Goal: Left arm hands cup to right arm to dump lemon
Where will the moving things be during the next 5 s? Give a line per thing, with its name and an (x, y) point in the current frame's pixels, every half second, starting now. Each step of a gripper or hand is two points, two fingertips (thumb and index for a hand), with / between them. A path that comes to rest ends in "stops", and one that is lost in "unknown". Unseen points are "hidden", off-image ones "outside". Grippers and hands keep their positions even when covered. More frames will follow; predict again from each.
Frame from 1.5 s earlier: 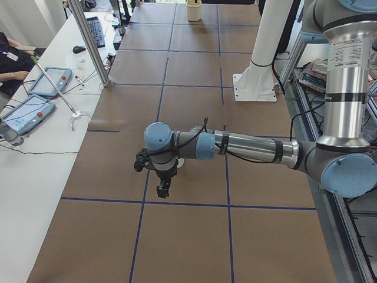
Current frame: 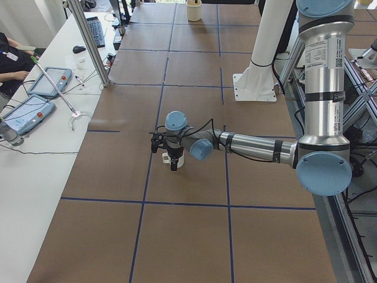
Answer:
white mug: (175, 159) (175, 158) (174, 156) (174, 155) (169, 131) (165, 107) (166, 96) (167, 85) (169, 76) (173, 70) (178, 64)
human hand: (27, 72)/(27, 77) (25, 73)/(26, 78) (23, 75)/(25, 79) (21, 76)/(24, 80) (20, 78)/(23, 82) (19, 79)/(22, 83) (20, 78)/(23, 82) (22, 77)/(24, 81) stops
robot's left gripper: (174, 169)/(176, 153) (175, 167)/(176, 155) (175, 161)/(176, 160) (174, 156)/(174, 156) (165, 132)/(165, 131) (168, 105)/(168, 105) (170, 89)/(170, 89) (171, 83)/(170, 82) (172, 74)/(172, 73) (178, 66)/(178, 66) (182, 62)/(182, 61)
robot's right gripper: (198, 4)/outside (198, 4)/outside (198, 4)/outside (195, 4)/outside (186, 9)/(181, 5) (183, 18)/(176, 15) (180, 30)/(171, 27) (180, 48)/(171, 43) (187, 58)/(178, 51) (189, 62)/(180, 54) (189, 62)/(180, 54)

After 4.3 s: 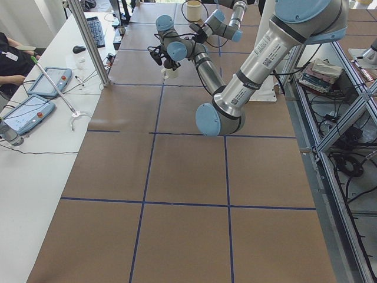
white mug: (171, 72) (175, 67) (180, 62) (181, 60) (182, 59) (183, 58) (183, 56) (183, 54) (182, 46) (181, 34) (184, 25)
robot's left gripper: (176, 69)/(175, 69) (180, 64)/(180, 64) (184, 60)/(183, 60) (186, 59)/(186, 58) (187, 57)/(187, 57) (189, 57)/(188, 55) (189, 56)/(182, 47) (184, 79)/(180, 67) (177, 103)/(179, 91) (175, 106)/(178, 95) (178, 105)/(180, 94)
robot's right gripper: (188, 61)/(180, 53) (189, 62)/(180, 54) (189, 62)/(180, 54) (189, 62)/(180, 54) (189, 62)/(180, 54) (188, 61)/(180, 54) (189, 62)/(182, 55) (189, 62)/(182, 56) (183, 56)/(178, 50) (182, 42)/(179, 35) (190, 29)/(186, 23)

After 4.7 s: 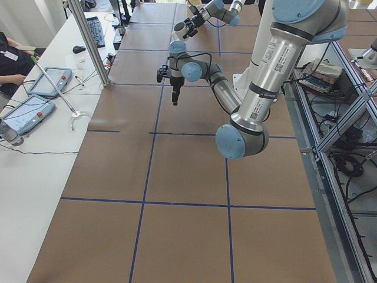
white mug: (181, 30) (185, 22) (190, 14) hidden hidden hidden hidden hidden hidden hidden hidden
robot's left gripper: (176, 105)/(178, 95) (179, 105)/(181, 94) (179, 105)/(181, 94) (182, 104)/(184, 94) stops
robot's right gripper: (185, 37)/(181, 31) (192, 26)/(188, 21) (196, 19)/(192, 18) (194, 9)/(193, 10) outside/(195, 4) outside/(196, 1) outside outside stops

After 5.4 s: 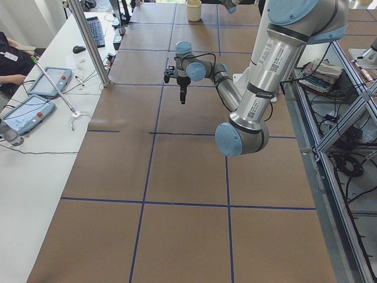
white mug: hidden hidden hidden (174, 8) (169, 19) (162, 35) (164, 46) (170, 54) (175, 63) (176, 65) (176, 66)
robot's left gripper: (183, 104)/(185, 94) (183, 104)/(185, 94) (183, 103)/(185, 93) (183, 101)/(185, 90) (184, 98)/(185, 87) (182, 88)/(179, 78) (177, 80)/(174, 70) (175, 73)/(171, 64) (177, 69)/(173, 61) (181, 69)/(178, 61) (182, 69)/(180, 63)
robot's right gripper: outside outside/(194, 1) outside (180, 5)/(176, 4) (170, 22)/(164, 19) (164, 38)/(159, 33) (172, 62)/(167, 55) (180, 70)/(175, 62) stops

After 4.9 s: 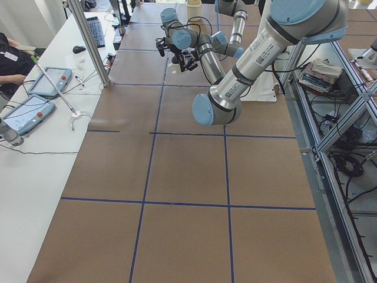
white mug: (176, 65) (177, 66) (177, 66) (177, 66) (177, 66) (176, 66) (173, 68) (161, 74) (150, 81) (150, 95) (155, 112)
robot's left gripper: (182, 69)/(180, 63) (183, 69)/(180, 63) (183, 69)/(180, 64) (183, 69)/(181, 65) (183, 69)/(181, 66) (182, 68)/(182, 68) (181, 69)/(181, 68) (171, 76)/(171, 75) (154, 82)/(154, 81) (150, 98)/(150, 97) (154, 115)/(154, 114)
robot's right gripper: (181, 71)/(176, 64) (182, 72)/(177, 64) (182, 72)/(177, 64) (182, 72)/(177, 64) (182, 72)/(177, 64) (183, 72)/(177, 64) (183, 72)/(177, 64) (183, 72)/(177, 64) (183, 72)/(177, 63) (178, 68)/(173, 60) (166, 63)/(162, 55)

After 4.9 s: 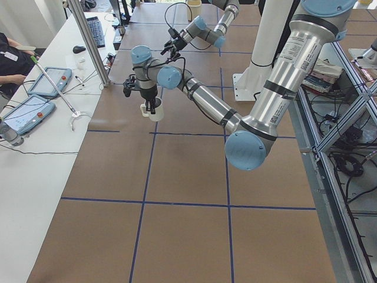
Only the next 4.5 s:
white mug: (154, 110) (161, 126) (168, 142) (175, 158) (177, 160) (179, 161) (181, 162) (181, 162) (181, 162) hidden
robot's left gripper: (153, 113)/(153, 112) (166, 130)/(166, 129) (177, 150)/(177, 150) (175, 161)/(175, 160) (178, 162)/(178, 162) (180, 164)/(180, 164) (181, 166)/(181, 162) (174, 178)/(179, 163) (173, 199)/(179, 179) (184, 209)/(188, 187)
robot's right gripper: (167, 64)/(162, 56) (162, 47)/(159, 40) (166, 28)/(163, 23) (173, 15)/(169, 11) (179, 11)/(177, 7) (181, 11)/(178, 7) (183, 11)/(180, 7) (186, 10)/(183, 6) (188, 8)/(186, 4) (190, 6)/(189, 2)

